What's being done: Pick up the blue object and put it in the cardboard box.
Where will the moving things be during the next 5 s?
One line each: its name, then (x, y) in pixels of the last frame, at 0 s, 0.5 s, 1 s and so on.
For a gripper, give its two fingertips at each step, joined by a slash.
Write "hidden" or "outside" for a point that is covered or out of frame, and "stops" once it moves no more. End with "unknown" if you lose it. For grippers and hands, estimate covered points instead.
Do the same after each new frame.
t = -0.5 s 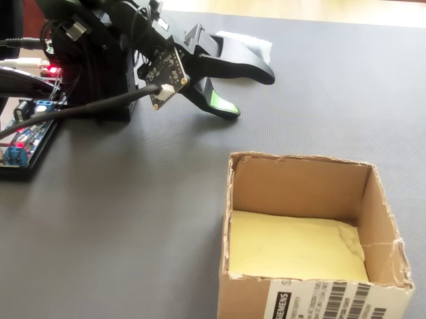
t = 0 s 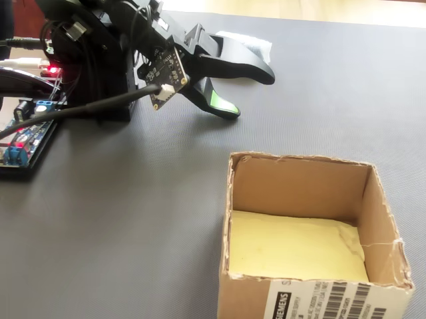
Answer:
black robot gripper: (238, 114)/(272, 81) (238, 114)/(272, 81) (238, 114)/(272, 81) (238, 114)/(272, 81) (238, 114)/(272, 80) (237, 106)/(269, 67) (230, 90)/(257, 47) (221, 82)/(245, 38) (209, 77)/(235, 36) (226, 51)/(255, 15) (216, 57)/(245, 29)

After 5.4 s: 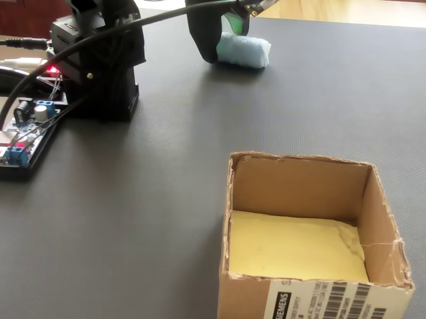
light blue spool of thread: (240, 50) (241, 57) (271, 51) (285, 60) (299, 68) (296, 127) (287, 199) (281, 256) stops
black robot gripper: (213, 62)/(242, 37) (216, 67)/(239, 46) (251, 64)/(275, 38) (271, 70)/(302, 42) (291, 76)/(329, 46) (312, 92)/(351, 59) (333, 110)/(371, 74) (338, 124)/(375, 86) (281, 121)/(316, 85) (243, 120)/(278, 85) (238, 120)/(273, 86)

